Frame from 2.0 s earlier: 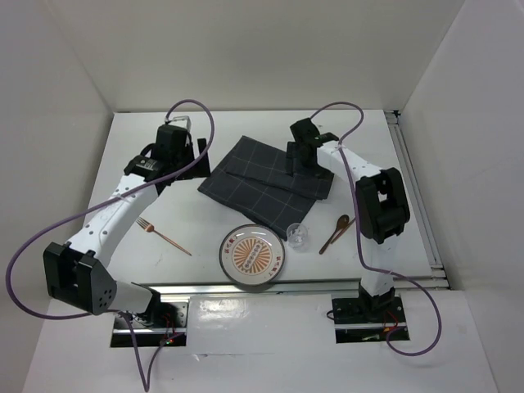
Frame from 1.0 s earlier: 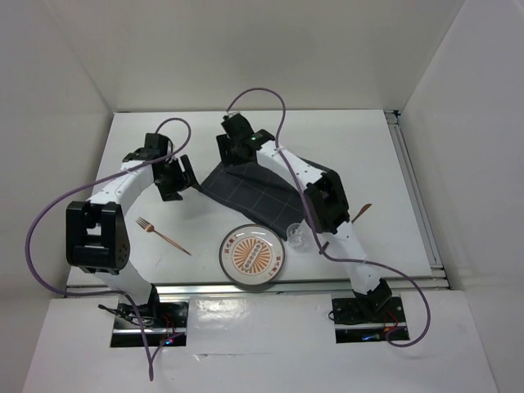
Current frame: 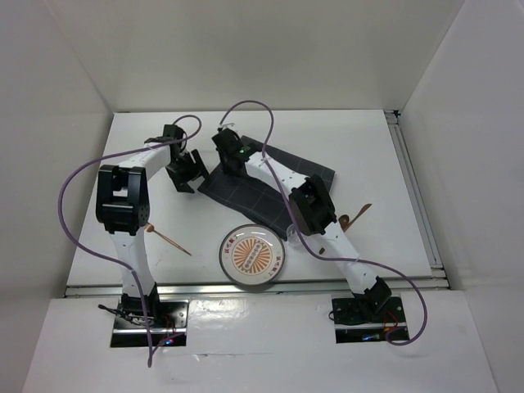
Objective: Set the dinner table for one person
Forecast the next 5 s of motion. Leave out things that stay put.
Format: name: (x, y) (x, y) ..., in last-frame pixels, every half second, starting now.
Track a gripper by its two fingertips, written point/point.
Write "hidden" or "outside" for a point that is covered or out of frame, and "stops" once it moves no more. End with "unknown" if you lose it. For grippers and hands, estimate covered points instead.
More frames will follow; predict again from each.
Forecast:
dark checked cloth placemat: (265, 184) (265, 184) (262, 185) (256, 171) (260, 139) (248, 142) (246, 161) (258, 175) stops
robot's left gripper: (193, 192)/(210, 182) (204, 188)/(204, 188) (203, 175)/(203, 175) (196, 156)/(196, 156) (177, 115)/(177, 115) (153, 102)/(153, 102) (178, 119)/(183, 117) (188, 140)/(188, 140) (200, 190)/(200, 190) (197, 194)/(197, 194) (192, 176)/(192, 176)
robot's right gripper: (228, 170)/(233, 169) (231, 169)/(231, 169) (240, 147)/(240, 147) (264, 124)/(264, 124) (325, 85)/(325, 85) (336, 95)/(336, 95) (325, 116)/(325, 116) (312, 160)/(321, 163) (309, 184)/(309, 184) (308, 184)/(308, 184) (305, 161)/(321, 165)

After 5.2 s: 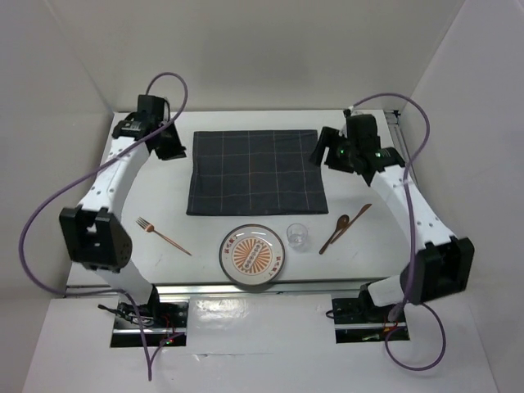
clear drinking glass: (297, 236) (297, 236) (294, 199) (297, 150) (302, 140) (306, 142) stops
plate with orange sunburst: (251, 255) (251, 255) (251, 255) (251, 255) (251, 255) (251, 255) (251, 255) (255, 254) (257, 228) (255, 173) (255, 171)
robot's left gripper: (183, 155)/(185, 155) (183, 174)/(186, 173) (183, 174)/(186, 173) (184, 191)/(187, 190) (204, 240)/(219, 235) (217, 251)/(233, 248) (217, 252)/(232, 250) (220, 261)/(229, 260) (228, 224)/(228, 224) (231, 174)/(231, 174) (235, 174)/(236, 173)
robot's right gripper: (310, 159)/(330, 164) (299, 233)/(315, 236) (304, 229)/(304, 229) (309, 145)/(309, 145) (311, 146)/(312, 147) (301, 139)/(321, 147) (306, 112)/(329, 121) (311, 119)/(336, 128) (332, 140)/(358, 149) (351, 175)/(377, 187) (338, 209)/(359, 220)

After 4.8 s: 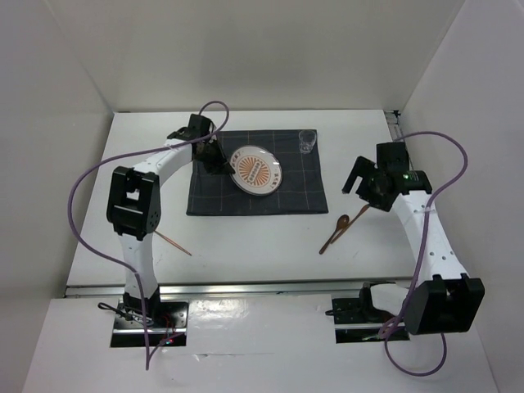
brown wooden spoon: (335, 233) (335, 233) (335, 233) (334, 233) (330, 229) (312, 179) (298, 181) stops
copper knife: (351, 223) (351, 223) (351, 223) (351, 223) (350, 223) (350, 223) (350, 223) (350, 223) (350, 223) (347, 217) (332, 198)
robot's left gripper: (233, 173)/(233, 173) (224, 182)/(241, 173) (212, 172)/(235, 164) (212, 191)/(236, 186) (212, 193)/(236, 188) (199, 196)/(222, 190) (192, 202)/(216, 196) (192, 203)/(215, 197) (191, 208)/(215, 202) stops
robot's right gripper: (345, 191)/(370, 204) (335, 209)/(352, 221) (326, 226)/(338, 234) (325, 228)/(336, 235) (331, 232)/(331, 232) (316, 181)/(316, 181) (298, 181)/(299, 181) (303, 175)/(316, 177) (339, 217)/(353, 226) (345, 227)/(345, 227) (324, 180)/(324, 180)

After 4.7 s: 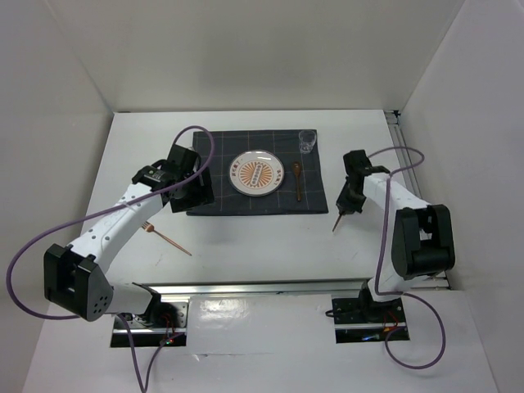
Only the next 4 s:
copper knife: (344, 208) (321, 189) (309, 179) stops
copper fork: (163, 236) (163, 236) (163, 236) (163, 236) (163, 236) (163, 224) (173, 198) (211, 173) (214, 172)
robot's left gripper: (191, 208)/(214, 202) (190, 217)/(212, 209) (179, 218)/(200, 208) (158, 226)/(178, 210) (153, 237)/(168, 220) (164, 237)/(165, 236) (172, 182)/(172, 182) (209, 168)/(209, 168) (206, 173)/(219, 173)
robot's right gripper: (343, 212)/(343, 212) (313, 185)/(313, 185) (310, 184)/(310, 184) (299, 176)/(318, 177) (303, 174)/(325, 176) (304, 178)/(326, 180) (307, 179)/(329, 181) (313, 181)/(336, 184) (320, 183)/(347, 187)

